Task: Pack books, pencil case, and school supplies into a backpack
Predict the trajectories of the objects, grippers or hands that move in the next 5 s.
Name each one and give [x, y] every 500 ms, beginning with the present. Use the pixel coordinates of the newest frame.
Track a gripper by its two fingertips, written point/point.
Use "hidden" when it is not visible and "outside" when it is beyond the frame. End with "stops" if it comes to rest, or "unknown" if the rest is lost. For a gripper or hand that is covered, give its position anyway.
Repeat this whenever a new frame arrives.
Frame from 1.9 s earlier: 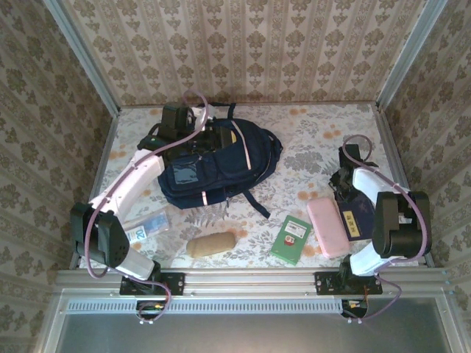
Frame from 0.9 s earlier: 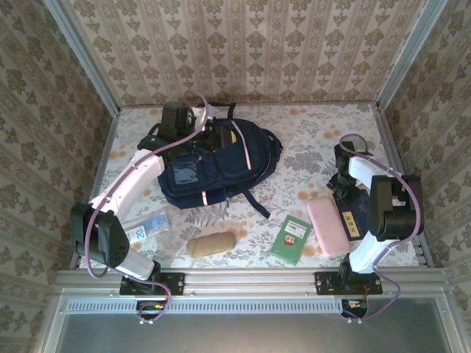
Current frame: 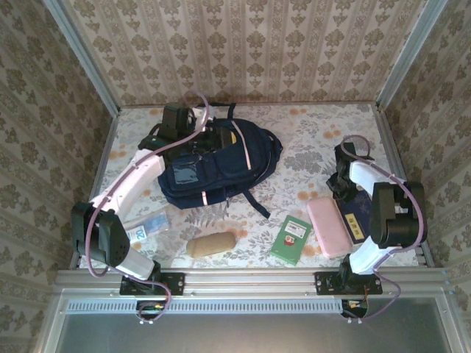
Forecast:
dark blue book with yellow label: [361, 215] [361, 216] [361, 216] [363, 217] [366, 219] [366, 220] [365, 219] [355, 207] [328, 180] [306, 172] [306, 172]
robot's left gripper: [217, 140]/[226, 137] [218, 141]/[226, 138] [214, 140]/[223, 137] [213, 139]/[221, 135] [213, 138]/[221, 135] [214, 139]/[222, 136] [215, 139]/[223, 136] [214, 138]/[222, 135] [214, 139]/[222, 136] [226, 151]/[235, 148] [239, 159]/[248, 157]
robot's right gripper: [339, 194]/[341, 196] [334, 185]/[348, 197] [331, 194]/[351, 205] [337, 198]/[348, 205] [342, 197]/[345, 199] [339, 193]/[361, 206] [382, 212]/[393, 238] [370, 207]/[380, 232] [337, 172]/[351, 191] [314, 158]/[332, 174] [316, 157]/[335, 172]

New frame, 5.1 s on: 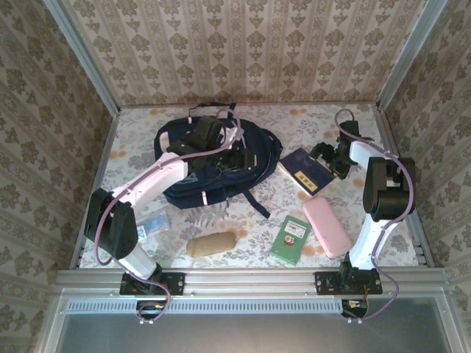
dark blue book with yellow label: [306, 172] [293, 184] [292, 185] [293, 185] [293, 185] [293, 184] [294, 184] [292, 174] [287, 148] [285, 148] [283, 155]
robot's left gripper: [237, 161]/[246, 159] [237, 166]/[248, 165] [255, 189]/[267, 188] [266, 184]/[276, 183] [275, 180]/[284, 179] [280, 179]/[290, 176] [287, 178]/[296, 174] [282, 179]/[283, 179] [273, 146]/[274, 146] [268, 149]/[268, 150] [244, 155]/[256, 156]
robot's right gripper: [314, 159]/[333, 172] [292, 179]/[312, 189] [295, 181]/[312, 193] [298, 179]/[311, 193] [299, 179]/[311, 193] [299, 179]/[311, 194] [299, 177]/[310, 192] [299, 173]/[312, 190] [302, 144]/[311, 159] [287, 146]/[290, 149] [287, 153]/[287, 153]

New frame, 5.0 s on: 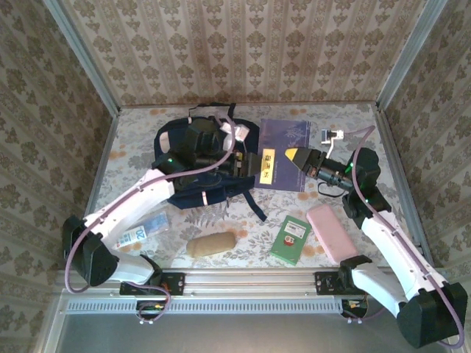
dark blue book with yellow label: [283, 155] [271, 169] [265, 167] [257, 144] [256, 140] [272, 143] [298, 161] [312, 170] [317, 172] [315, 172] [296, 154]
navy backpack: [216, 161] [216, 161] [216, 161] [216, 161] [216, 161] [216, 161] [216, 161] [216, 161] [217, 161] [218, 161] [228, 156]
robot's left gripper: [246, 156]/[258, 158] [253, 152]/[261, 152] [254, 150]/[255, 150] [232, 131]/[232, 130] [230, 129]/[230, 129] [228, 134]/[229, 132] [200, 140]/[212, 132] [226, 140]/[238, 134] [237, 139]/[245, 134] [237, 137]/[237, 137] [221, 126]/[221, 126]
robot's right gripper: [287, 152]/[288, 153] [274, 168]/[274, 168] [274, 169]/[275, 168] [283, 164]/[285, 165] [269, 159]/[272, 159] [269, 152]/[269, 152] [304, 165]/[306, 166] [316, 178]/[318, 179] [323, 179]/[325, 180] [321, 179]/[323, 179] [307, 158]/[308, 158]

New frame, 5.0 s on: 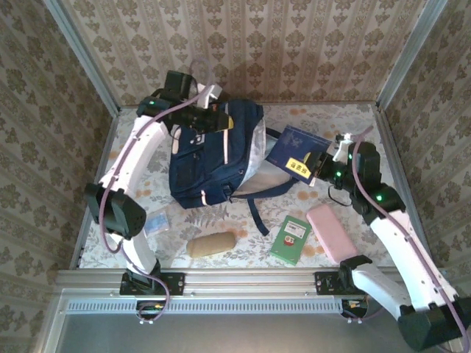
dark blue book with yellow label: [298, 154] [266, 152] [236, 156] [226, 160] hidden hidden hidden hidden hidden hidden hidden
navy backpack: [227, 156] [231, 156] [231, 155] [231, 155] [230, 156] [229, 162] [229, 168] stops
pink pencil case: [332, 234] [332, 234] [332, 234] [332, 234] [332, 234] [332, 234] [332, 234] [330, 233] [308, 215] [298, 214] [298, 214]
green notebook: [291, 240] [291, 240] [291, 240] [291, 240] [291, 240] [291, 240] [291, 240] [290, 240] [283, 239] [277, 239] [277, 239]
robot's left gripper: [221, 126]/[221, 126] [220, 120]/[220, 120] [221, 117]/[221, 117] [218, 115]/[218, 115] [213, 118]/[214, 118] [240, 135]/[242, 134] [220, 139]/[231, 137] [233, 166]/[244, 166] [239, 168]/[250, 168] [242, 173]/[253, 174] [239, 176]/[251, 176]
robot's right gripper: [307, 158]/[309, 159] [271, 151]/[272, 152] [243, 153]/[244, 154] [225, 150]/[238, 156] [260, 151]/[275, 155] [293, 174]/[312, 179] [308, 188]/[334, 199] [327, 221]/[348, 239] [307, 200]/[322, 220] [296, 200]/[321, 209] [287, 205]/[313, 203]

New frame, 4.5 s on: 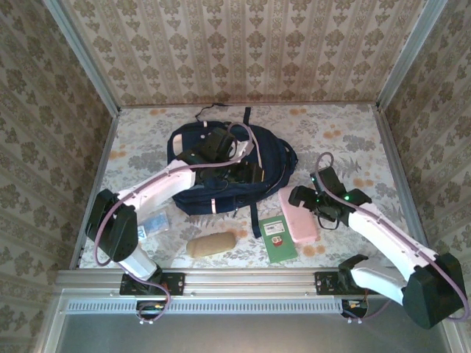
pink pencil case: [298, 214] [298, 214] [298, 214] [297, 209] [294, 195] [292, 186] [293, 186] [291, 183] [289, 181] [289, 179] [275, 170]
robot's left gripper: [242, 173]/[253, 174] [239, 176]/[251, 176] [235, 177]/[246, 177] [237, 176]/[248, 176] [238, 175]/[251, 174] [260, 184]/[274, 184] [263, 182]/[277, 182] [266, 182]/[279, 183] [270, 182]/[281, 182] [276, 182]/[281, 182] [264, 178]/[269, 178]
robot's right gripper: [296, 199]/[321, 209] [287, 205]/[313, 203] [283, 207]/[308, 202] [283, 206]/[306, 201] [294, 186]/[318, 185] [283, 169]/[306, 176] [284, 169]/[307, 176] [288, 163]/[310, 173] [283, 158]/[303, 170] [283, 157]/[305, 171] [298, 144]/[320, 155]

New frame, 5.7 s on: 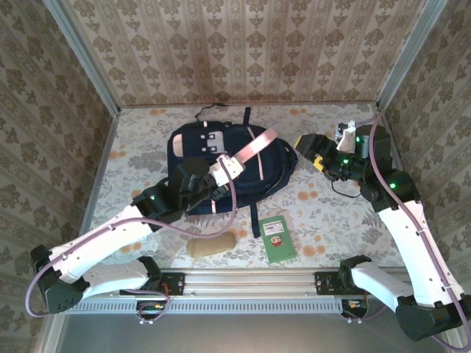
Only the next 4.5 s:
pink pencil case: [248, 151] [244, 156] [243, 157] [245, 162] [249, 167] [251, 171] [264, 170] [285, 171] [308, 177] [319, 180]
robot's left gripper: [210, 156]/[217, 163] [206, 154]/[210, 160] [204, 155]/[207, 161] [206, 157]/[209, 163] [210, 161]/[213, 168] [214, 163]/[216, 170] [215, 162]/[218, 174] [203, 138]/[218, 156] [229, 145]/[243, 144] [242, 146]/[253, 142]
robot's right gripper: [297, 146]/[313, 159] [285, 153]/[291, 170] [282, 152]/[285, 168] [282, 155]/[286, 170] [274, 159]/[276, 171] [270, 165]/[271, 174] [270, 168]/[271, 173] [303, 167]/[307, 172] [321, 176]/[326, 181] [327, 178]/[333, 182]

